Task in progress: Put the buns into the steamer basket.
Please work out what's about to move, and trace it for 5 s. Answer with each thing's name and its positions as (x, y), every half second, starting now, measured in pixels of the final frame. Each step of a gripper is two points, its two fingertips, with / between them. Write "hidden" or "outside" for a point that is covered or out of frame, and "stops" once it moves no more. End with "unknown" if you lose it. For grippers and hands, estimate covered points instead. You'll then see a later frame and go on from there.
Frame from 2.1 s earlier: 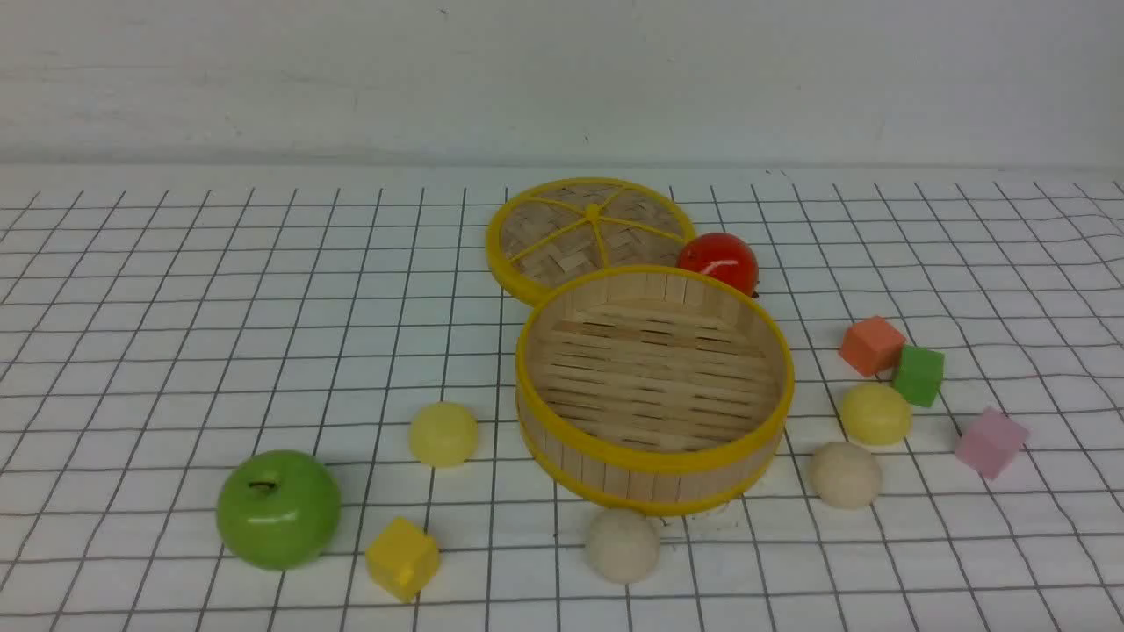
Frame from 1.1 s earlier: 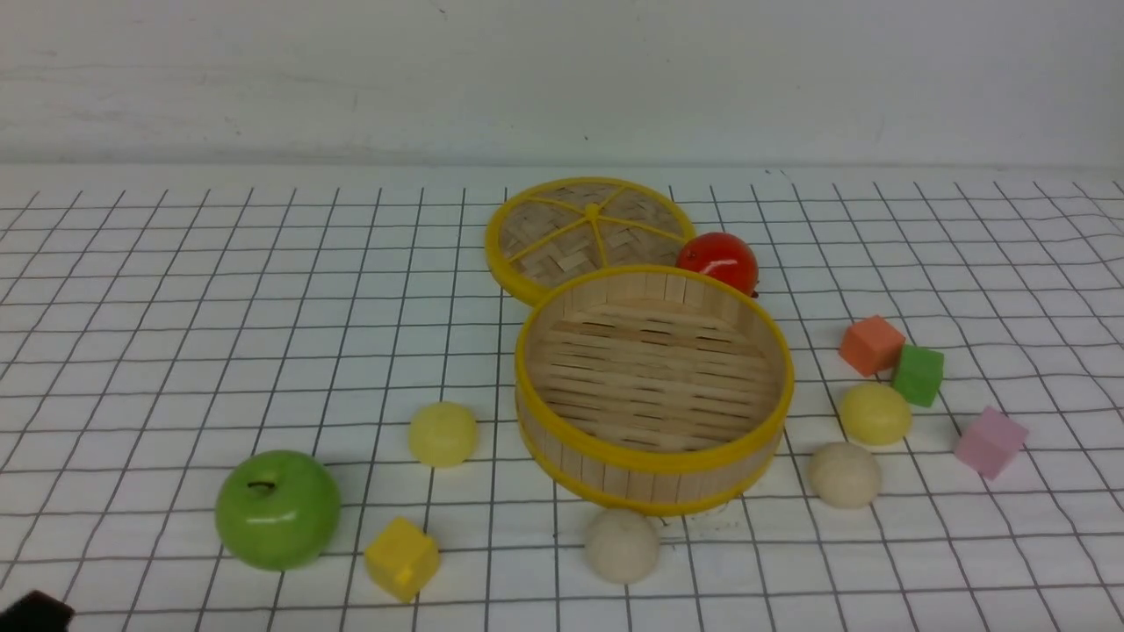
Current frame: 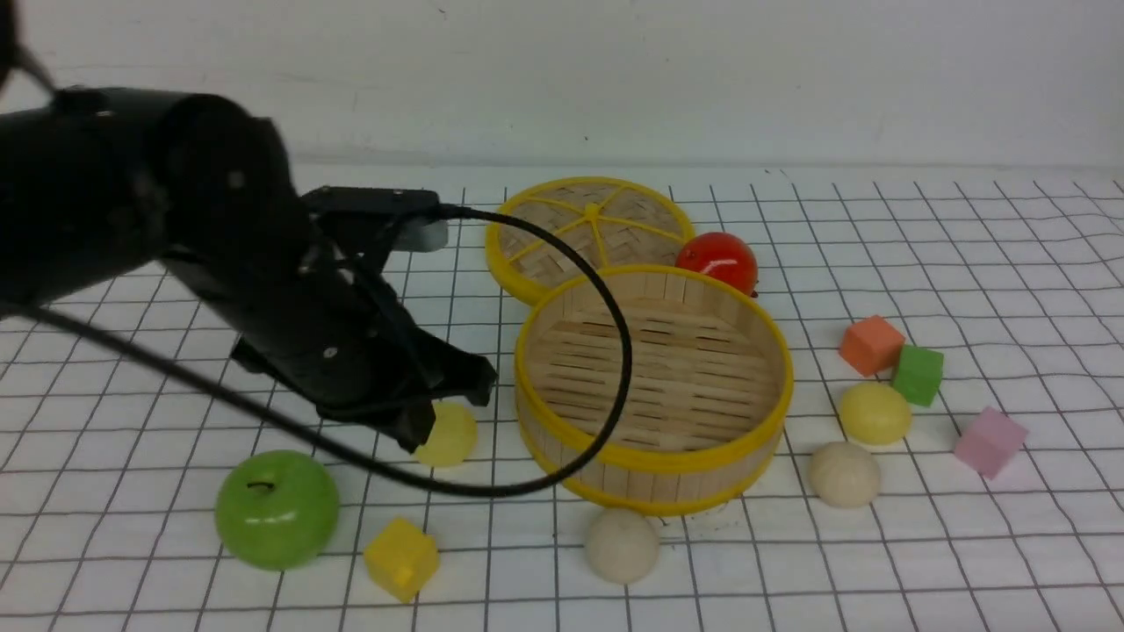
yellow bun: (444, 434) (444, 434) (444, 434) (455, 424) (508, 361) (561, 341) hidden hidden hidden hidden hidden
robot's left gripper: (419, 427)/(419, 427) (434, 422)/(464, 432) (437, 406)/(471, 418) (442, 418)/(468, 428) (456, 399)/(456, 399) (594, 292)/(594, 292) (561, 296)/(612, 314) (615, 494)/(629, 502) (611, 491)/(650, 513) (615, 512)/(651, 532) (619, 535)/(620, 535)

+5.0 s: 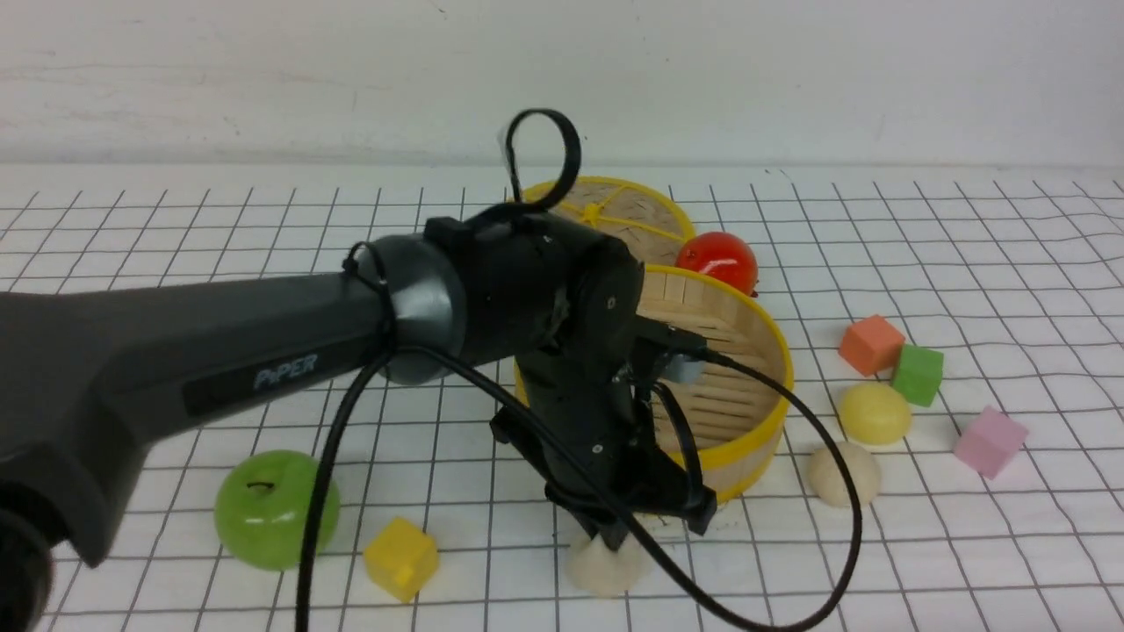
white bun: (606, 560) (643, 379) (627, 391) stops
white bun: (845, 474) (845, 474) (845, 474) (845, 474) (845, 474) (845, 474) (845, 474) (845, 474) (855, 456) (812, 400) (729, 361)
robot's left gripper: (619, 535)/(620, 535) (655, 359)/(658, 360) (590, 352)/(659, 372) (511, 228)/(511, 228) (253, 530)/(253, 530) (215, 630)/(215, 630) outside stops
robot's right gripper: outside outside outside outside outside outside (894, 472)/(904, 471) (823, 448)/(860, 444) (828, 458)/(852, 455) (823, 322)/(827, 321) (719, 366)/(733, 363)

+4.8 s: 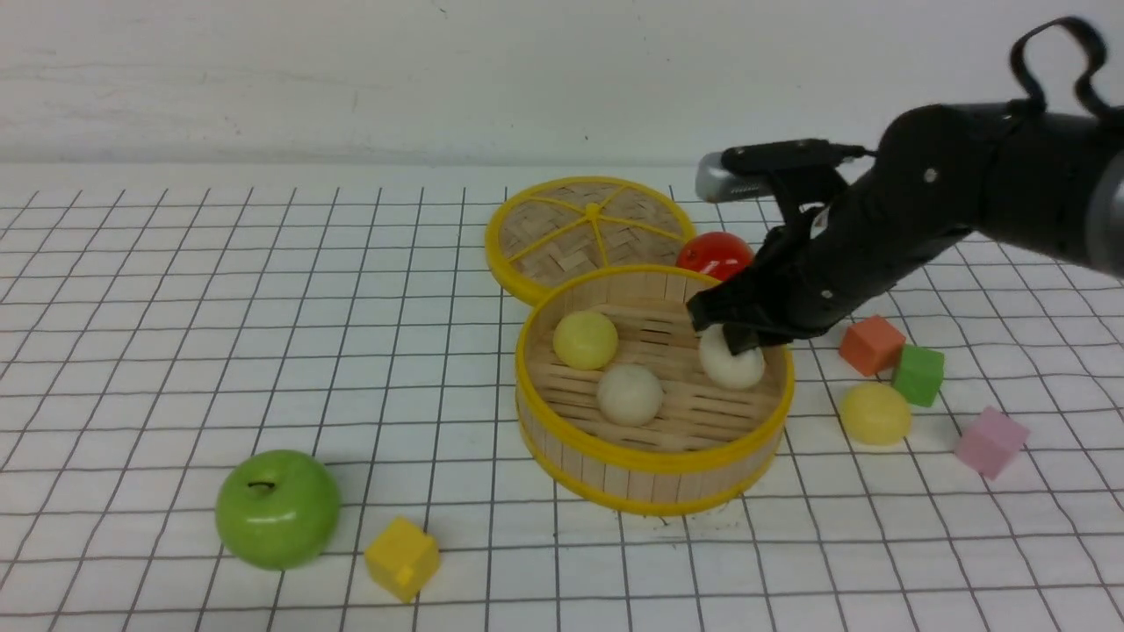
white bun: (732, 356) (725, 369) (718, 381) stops
yellow bun: (875, 414) (875, 414) (875, 414) (874, 414) (873, 414) (877, 402) (897, 358) (741, 313) (675, 314) (673, 327) (673, 327)
robot's right gripper: (734, 337)/(739, 336) (701, 346)/(750, 336) (919, 379)/(957, 376) (871, 391)/(905, 391) (863, 404)/(892, 403) (873, 404)/(879, 403) (903, 340)/(905, 340) (746, 261)/(748, 261) (668, 314)/(683, 311) (790, 274)/(825, 267) (1023, 479)/(1023, 479)

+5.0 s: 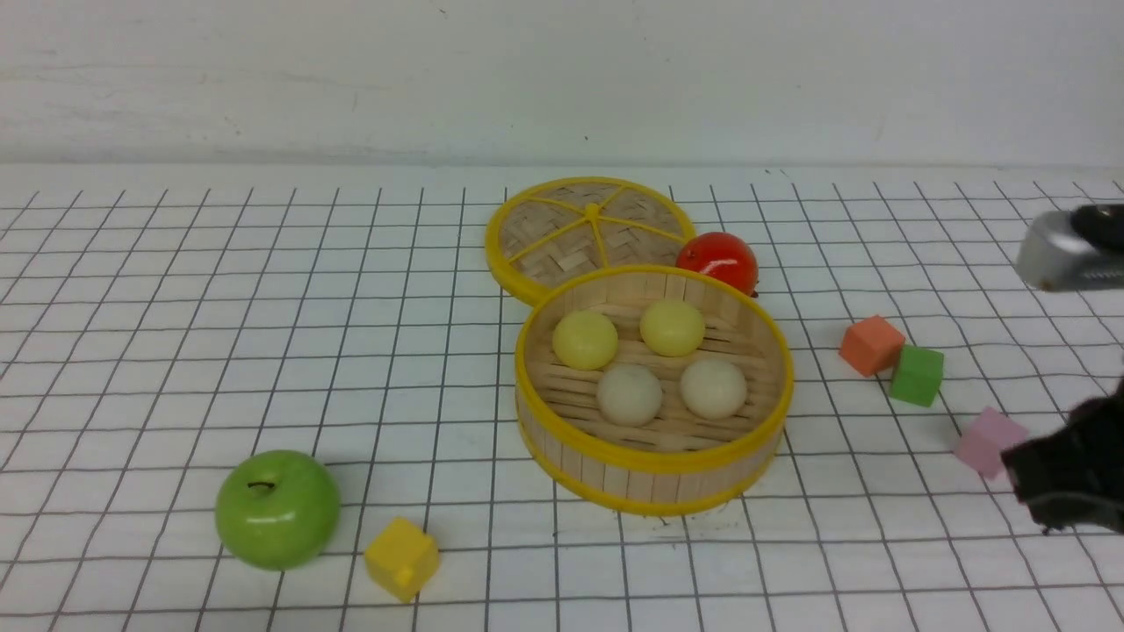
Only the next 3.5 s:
robot's left gripper: outside outside outside outside (175, 610)/(196, 623) outside stops
robot's right gripper: (1023, 479)/(1023, 479) outside outside stops

